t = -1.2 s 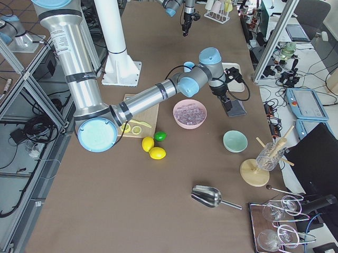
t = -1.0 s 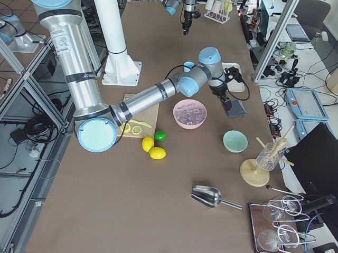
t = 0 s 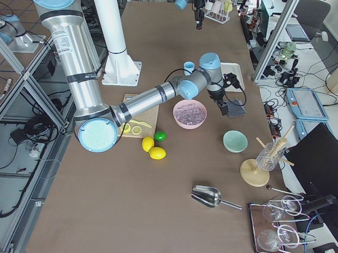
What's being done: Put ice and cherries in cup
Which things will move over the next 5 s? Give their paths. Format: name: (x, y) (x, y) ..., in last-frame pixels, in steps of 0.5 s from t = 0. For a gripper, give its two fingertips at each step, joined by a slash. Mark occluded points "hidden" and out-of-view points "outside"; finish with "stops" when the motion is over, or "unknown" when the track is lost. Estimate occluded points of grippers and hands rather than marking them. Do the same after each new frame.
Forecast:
small dark red cherry: (199, 28) (197, 43) (195, 51) (193, 59) hidden hidden hidden hidden hidden hidden hidden
robot's left gripper: (200, 28)/(198, 28) (199, 41)/(197, 42) (199, 52)/(197, 53) (196, 58)/(193, 59) (191, 60)/(189, 62) (191, 60)/(188, 62) (196, 52)/(191, 54) (203, 35)/(199, 38) (206, 21)/(201, 25) (207, 4)/(204, 9) outside/(201, 0)
robot's right gripper: (217, 103)/(224, 114) (216, 106)/(223, 117) (217, 109)/(224, 120) (217, 109)/(224, 121) (218, 109)/(225, 121) (218, 110)/(225, 121) (217, 110)/(224, 121) (216, 110)/(223, 123) (217, 116)/(224, 130) (213, 125)/(219, 140) (211, 132)/(216, 147)

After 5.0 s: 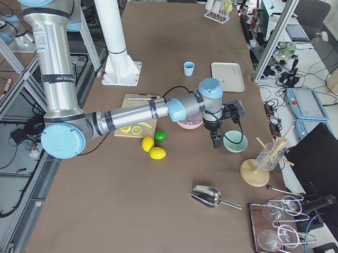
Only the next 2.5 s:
robot's right gripper: (211, 132)/(216, 147) (213, 129)/(218, 144) (215, 126)/(221, 141) stops

